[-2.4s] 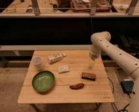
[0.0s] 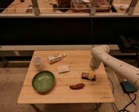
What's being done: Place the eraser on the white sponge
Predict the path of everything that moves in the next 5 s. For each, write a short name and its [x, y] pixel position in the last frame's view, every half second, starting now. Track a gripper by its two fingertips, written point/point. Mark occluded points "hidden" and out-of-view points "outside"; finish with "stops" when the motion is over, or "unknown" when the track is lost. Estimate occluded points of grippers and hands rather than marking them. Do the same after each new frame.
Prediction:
dark rectangular eraser: [89, 76] [89, 76] [89, 76] [89, 76] [89, 76] [89, 76] [86, 75] [82, 73] [79, 72] [76, 70] [71, 69]
robot's right gripper: [91, 67]/[90, 78] [91, 67]/[90, 79] [91, 68]/[90, 80] [90, 68]/[90, 81] [88, 70]/[90, 82] [89, 71]/[90, 82] [87, 72]/[88, 76] [86, 69]/[86, 70] [81, 65]/[81, 66] [76, 67]/[76, 67] [69, 69]/[69, 70]

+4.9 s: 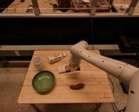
dark rectangular eraser: [73, 68] [64, 72] [63, 68] [63, 67] [62, 66] [62, 65] [62, 66] [62, 67] [62, 68] [60, 64] [59, 62]
robot's right gripper: [71, 69]/[71, 70] [63, 71]/[63, 72] [62, 68]/[63, 69] [63, 66]/[64, 67] [62, 66]/[62, 67] [61, 65]/[62, 66] [61, 63]/[62, 67] [60, 62]/[63, 69] [60, 66]/[61, 68] [59, 64]/[59, 66] [59, 63]/[59, 64]

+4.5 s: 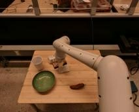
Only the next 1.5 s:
dark rectangular eraser: [60, 64] [59, 62] [61, 63] [63, 64]
robot's right gripper: [59, 64]/[59, 66] [59, 63]/[59, 64] [60, 62]/[63, 67] [59, 59]/[65, 69]

